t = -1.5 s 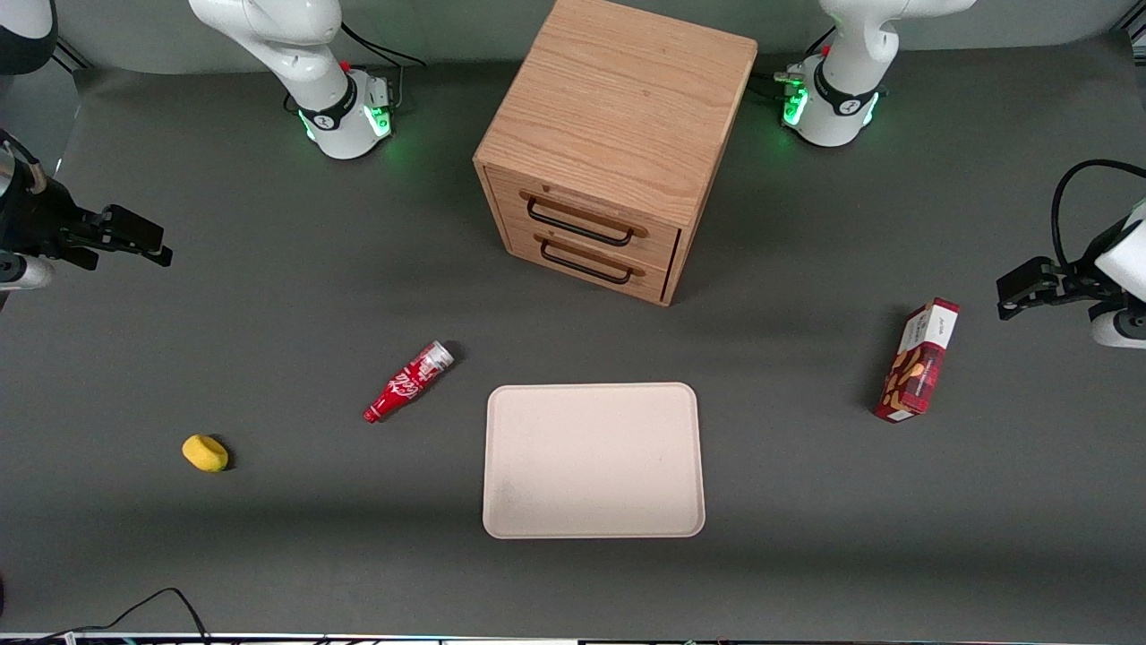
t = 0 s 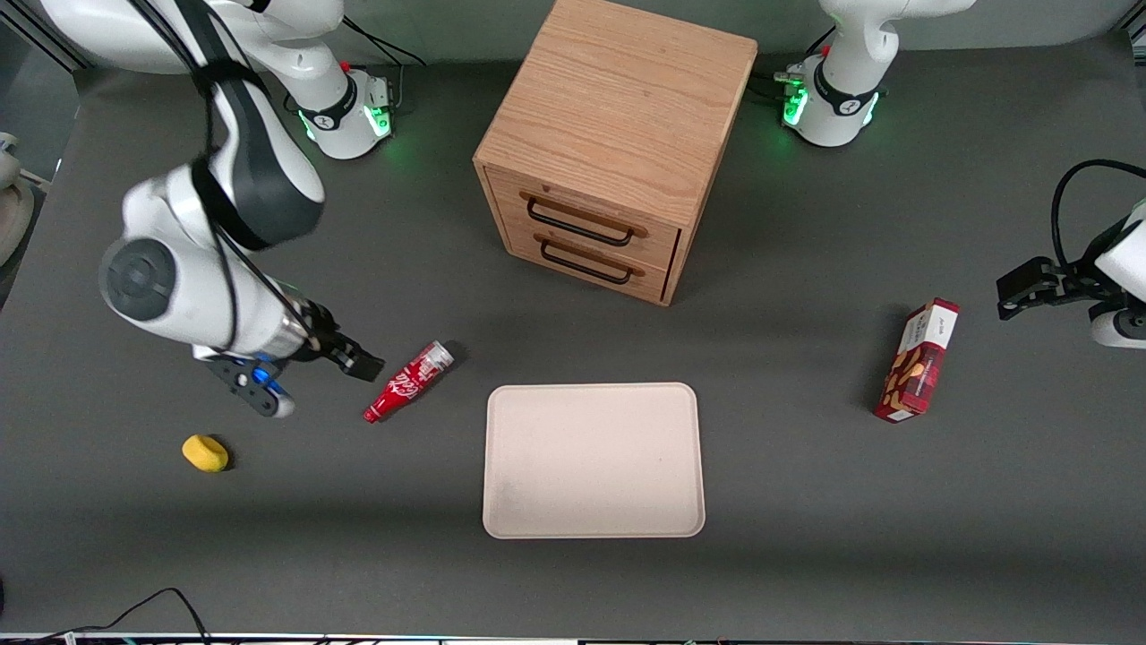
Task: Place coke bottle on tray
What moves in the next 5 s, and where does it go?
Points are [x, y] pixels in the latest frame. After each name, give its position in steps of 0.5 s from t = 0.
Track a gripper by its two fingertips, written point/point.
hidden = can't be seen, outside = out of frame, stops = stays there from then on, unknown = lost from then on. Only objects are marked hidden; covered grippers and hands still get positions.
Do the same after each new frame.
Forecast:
red coke bottle: [410, 382] [410, 382] [410, 382] [410, 382] [401, 393] [426, 430] [465, 459] [498, 464] [505, 461] [512, 459] [516, 459]
gripper: [339, 332]/[380, 366] [387, 355]/[414, 394] [404, 360]/[428, 397] [413, 366]/[430, 392] [401, 374]/[417, 396] [387, 410]/[411, 429] [466, 455]/[496, 455] [496, 447]/[523, 447] [498, 448]/[524, 449] [489, 449]/[534, 451] [488, 452]/[532, 453]

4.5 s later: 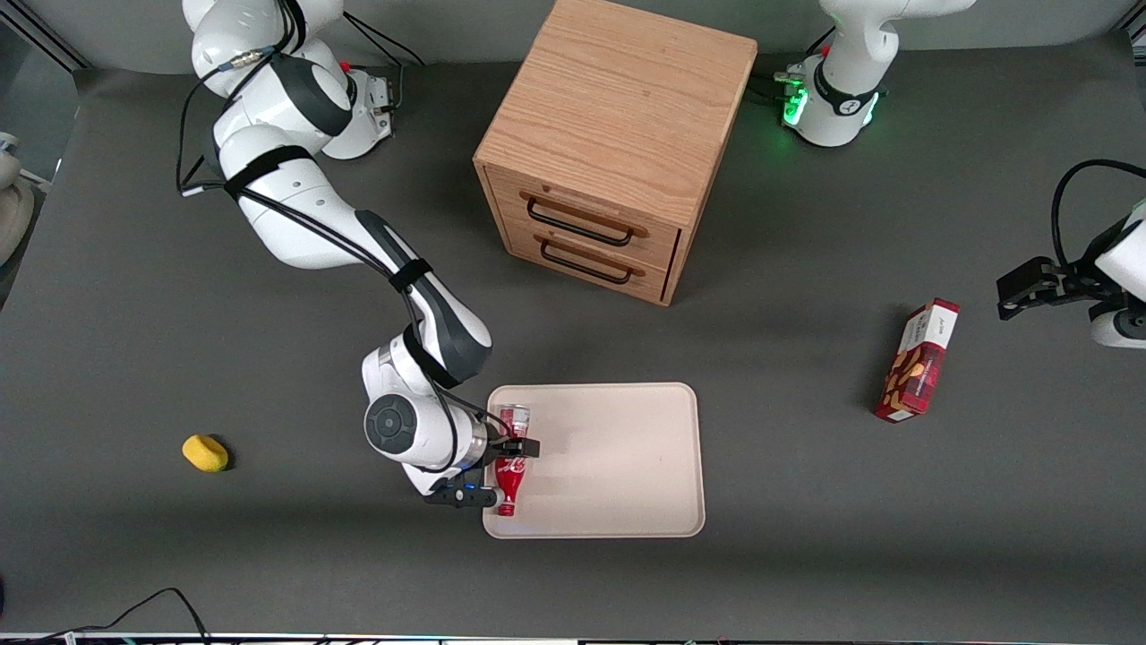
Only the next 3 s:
gripper: [489, 449]/[534, 451] [488, 452]/[532, 453] [488, 452]/[532, 454] [491, 454]/[536, 456] [472, 459]/[521, 460] [334, 410]/[389, 416] [193, 308]/[254, 310]

